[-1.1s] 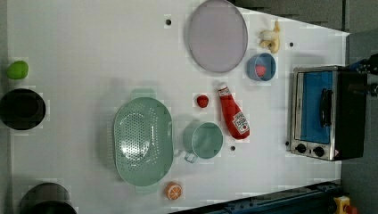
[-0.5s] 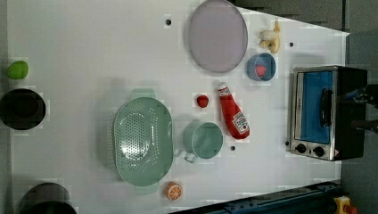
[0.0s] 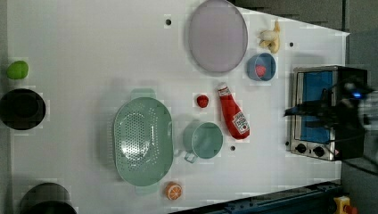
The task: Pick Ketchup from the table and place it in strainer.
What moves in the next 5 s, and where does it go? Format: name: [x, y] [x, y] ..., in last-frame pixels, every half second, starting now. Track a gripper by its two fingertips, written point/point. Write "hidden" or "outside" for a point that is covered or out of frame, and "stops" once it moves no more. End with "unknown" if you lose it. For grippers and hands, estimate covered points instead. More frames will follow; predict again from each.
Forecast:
red ketchup bottle: [234, 114] [234, 114] [234, 114] [234, 113] [236, 109] [257, 108] [276, 104] [249, 110] [186, 124] [153, 131] [139, 138]
black two-finger gripper: [284, 114]/[305, 124] [250, 120]/[258, 120] [236, 123]/[243, 122] [227, 124]/[233, 124] [228, 122]/[235, 122] [248, 122]/[258, 122] [263, 123]/[275, 125] [236, 131]/[246, 135] [172, 145]/[180, 149] [139, 147]/[147, 148] [134, 147]/[140, 148]

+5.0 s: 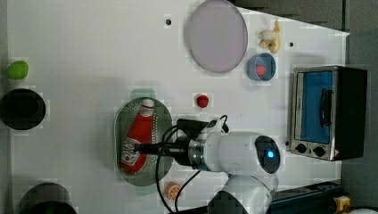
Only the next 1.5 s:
black two-finger gripper: [133, 147]/[139, 148] [223, 119]/[228, 130] [313, 90]/[317, 113] [364, 74]/[367, 103]

